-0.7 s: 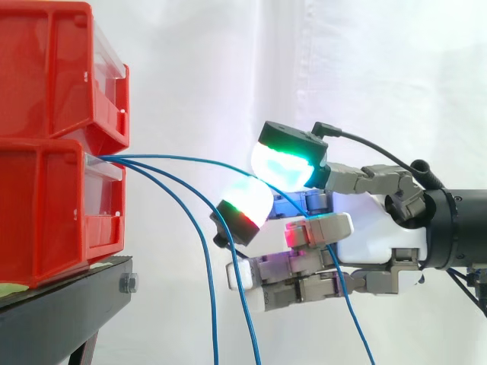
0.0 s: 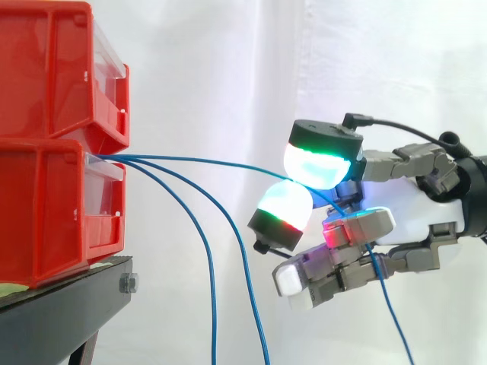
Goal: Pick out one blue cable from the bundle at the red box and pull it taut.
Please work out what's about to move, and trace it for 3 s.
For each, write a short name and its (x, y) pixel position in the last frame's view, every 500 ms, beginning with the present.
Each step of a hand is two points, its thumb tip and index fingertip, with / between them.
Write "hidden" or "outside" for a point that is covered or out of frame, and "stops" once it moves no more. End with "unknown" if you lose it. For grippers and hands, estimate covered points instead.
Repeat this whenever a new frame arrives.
blue cable: (300, 184) (335, 172) (329, 176) (327, 180) (328, 180) stops
robot hand: (310, 184)/(295, 187) (383, 183)/(368, 186) (397, 194)/(382, 197) (403, 201)/(387, 204) stops

